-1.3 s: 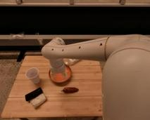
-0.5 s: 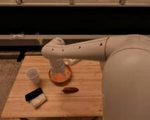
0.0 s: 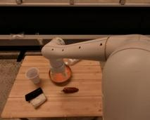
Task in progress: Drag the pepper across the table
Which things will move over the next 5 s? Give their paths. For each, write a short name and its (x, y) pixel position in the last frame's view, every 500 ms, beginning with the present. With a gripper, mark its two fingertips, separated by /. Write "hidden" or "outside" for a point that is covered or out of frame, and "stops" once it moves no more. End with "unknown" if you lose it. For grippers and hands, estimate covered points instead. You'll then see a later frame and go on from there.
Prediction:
dark red pepper: (70, 90) (70, 90) (70, 90) (70, 90) (70, 90) (70, 90) (70, 90) (70, 90) (70, 91) (71, 94) (72, 95)
robot's right gripper: (53, 79)/(67, 77) (53, 79)/(67, 77) (53, 79)/(67, 77) (53, 79)/(67, 77) (53, 88)/(66, 83) (51, 94)/(64, 87) (53, 94)/(65, 86) (56, 93)/(66, 85) (58, 93)/(67, 85) (64, 90)/(66, 88) (65, 90)/(66, 90)

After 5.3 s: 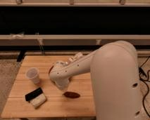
dark red pepper: (72, 95) (72, 95) (72, 95) (72, 95) (72, 95) (72, 96) (72, 98) (70, 100) (65, 97) (59, 94) (55, 90)
robot's right gripper: (62, 92)/(66, 89) (57, 98)/(68, 88) (56, 100)/(68, 88) (56, 100)/(68, 88) (59, 98)/(70, 87) (63, 96)/(68, 91) (65, 94)/(66, 94) (63, 94)/(64, 93) (58, 92)/(59, 92) (51, 90)/(52, 89) (45, 89)/(50, 83)

